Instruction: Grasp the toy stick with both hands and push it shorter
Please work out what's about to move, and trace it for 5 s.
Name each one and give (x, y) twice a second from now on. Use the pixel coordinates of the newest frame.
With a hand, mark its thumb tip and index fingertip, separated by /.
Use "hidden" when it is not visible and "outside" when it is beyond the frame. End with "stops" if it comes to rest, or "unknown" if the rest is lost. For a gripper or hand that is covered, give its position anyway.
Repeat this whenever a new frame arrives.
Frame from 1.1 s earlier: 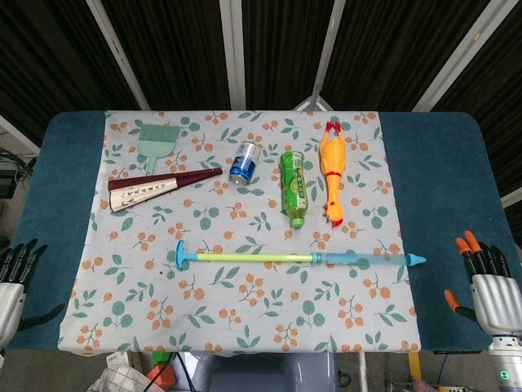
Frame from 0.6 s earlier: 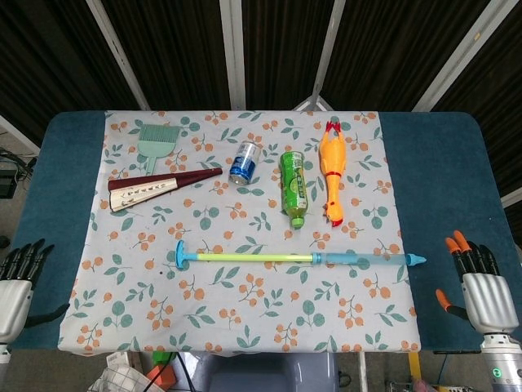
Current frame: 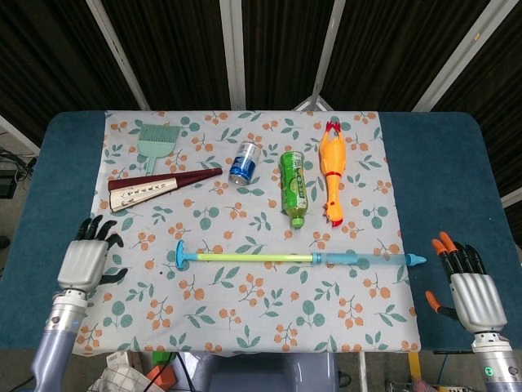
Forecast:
blue and green telescoping toy stick: (301, 258) (301, 258) (301, 258) (302, 258) (302, 257) (298, 258) (288, 258) (278, 257) (275, 256) stops
left robot hand: (126, 269)/(122, 246) (179, 262)/(177, 243) (191, 261)/(190, 248) (194, 259)/(193, 249) (194, 258)/(193, 249) (187, 261)/(186, 250) (175, 261)/(174, 251) (164, 258)/(163, 248) (161, 257)/(160, 247) stops
right robot hand: (427, 292)/(433, 240) (427, 293)/(432, 241) (427, 293)/(432, 241) (425, 293)/(431, 241) (409, 291)/(414, 240) (366, 279)/(365, 238) (372, 274)/(373, 239) (385, 273)/(387, 246) (386, 271)/(388, 248) stops

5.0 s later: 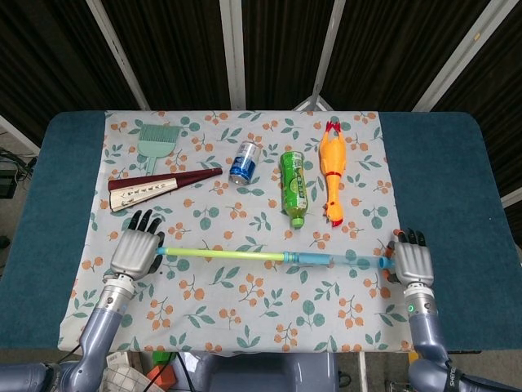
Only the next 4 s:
blue and green telescoping toy stick: (273, 256) (272, 256) (268, 257) (264, 256) (261, 257) (259, 257) (261, 258) (260, 265) (258, 269)
left robot hand: (161, 256)/(160, 247) (164, 256)/(163, 247) (169, 256)/(168, 247) (176, 257)/(175, 248) (182, 257)/(181, 248) (190, 257)/(189, 248) (194, 258)/(193, 249) (193, 271)/(196, 242) (169, 281)/(173, 234)
right robot hand: (385, 271)/(388, 251) (379, 269)/(383, 249) (369, 270)/(372, 250) (355, 267)/(357, 248) (342, 268)/(343, 249) (331, 270)/(332, 251) (331, 270)/(332, 251) (336, 272)/(334, 237) (361, 275)/(361, 227)

